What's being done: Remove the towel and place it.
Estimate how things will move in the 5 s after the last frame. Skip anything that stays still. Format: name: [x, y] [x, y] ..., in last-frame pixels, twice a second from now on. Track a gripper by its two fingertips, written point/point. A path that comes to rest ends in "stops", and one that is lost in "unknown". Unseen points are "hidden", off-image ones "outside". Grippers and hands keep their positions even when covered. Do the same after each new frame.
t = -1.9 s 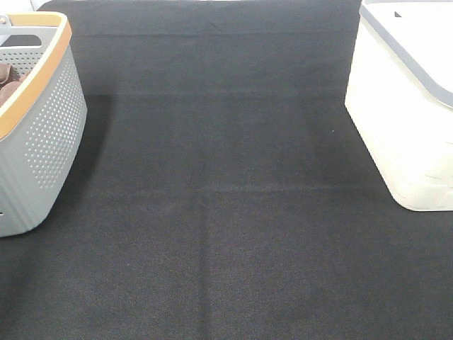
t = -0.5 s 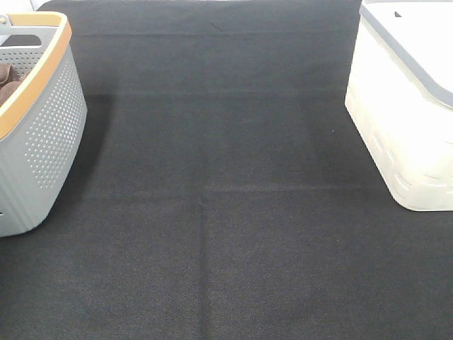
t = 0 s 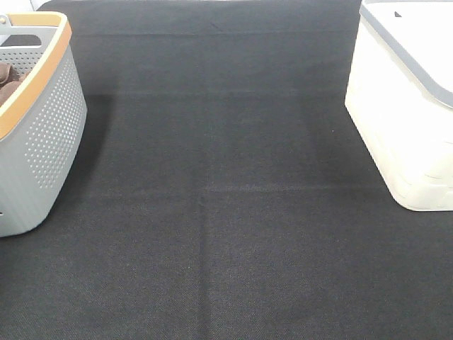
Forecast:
brown towel: [8, 91] [8, 91] [8, 91] [8, 91] [10, 75] [14, 51] [26, 40] [88, 47] [181, 65] [241, 69] [305, 82]
right gripper: outside outside outside outside outside outside outside outside outside [249, 70]/[277, 53] [207, 92]/[240, 72]

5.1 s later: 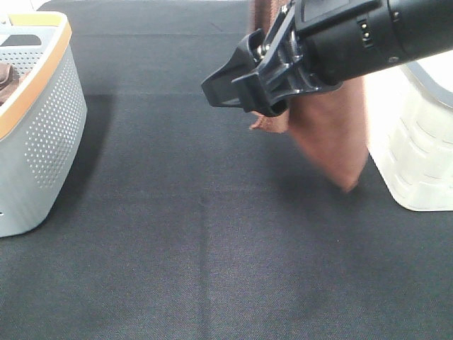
brown towel: [315, 85] [252, 78] [259, 79] [270, 81] [294, 79] [282, 78] [271, 76] [263, 76] [248, 87] [230, 93] [221, 83]
right gripper: [205, 94]/[239, 74] [223, 112]/[253, 88] [217, 109]/[244, 84] [211, 104]/[234, 79] [208, 101]/[228, 78] [229, 108]/[247, 83] [241, 108]/[255, 87] [239, 100]/[246, 90] [247, 115]/[250, 109] [271, 97]/[272, 91] outside

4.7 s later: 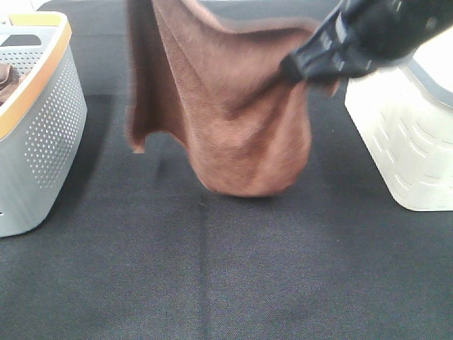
brown towel: [223, 91] [220, 77] [217, 64] [215, 53] [218, 75] [220, 98] [224, 121] [225, 147] [217, 170] [214, 180] [216, 181]
left gripper: outside outside outside outside outside outside [146, 120]/[153, 120] [130, 178]/[137, 178] [108, 204]/[131, 210] [89, 182]/[138, 198] [61, 109]/[119, 123]
right gripper: [285, 72]/[285, 66] outside outside outside outside outside [294, 150]/[294, 144] [297, 193]/[297, 187] [296, 218]/[296, 208] [292, 211]/[297, 194] [283, 183]/[301, 167]

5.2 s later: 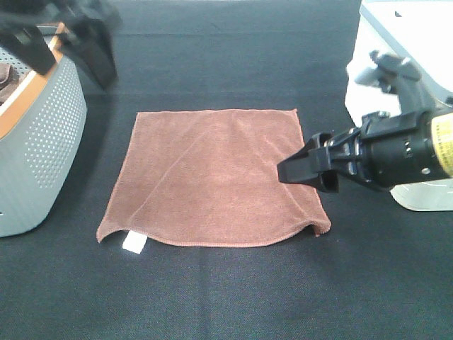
left gripper: [44, 73]/[108, 87] [3, 10]/[61, 25] outside outside outside outside outside outside outside outside outside
right gripper: [279, 174]/[301, 157] [267, 182]/[294, 163] [305, 155]/[317, 138] [347, 125]/[341, 111] [417, 62]/[406, 39] outside outside outside outside outside outside

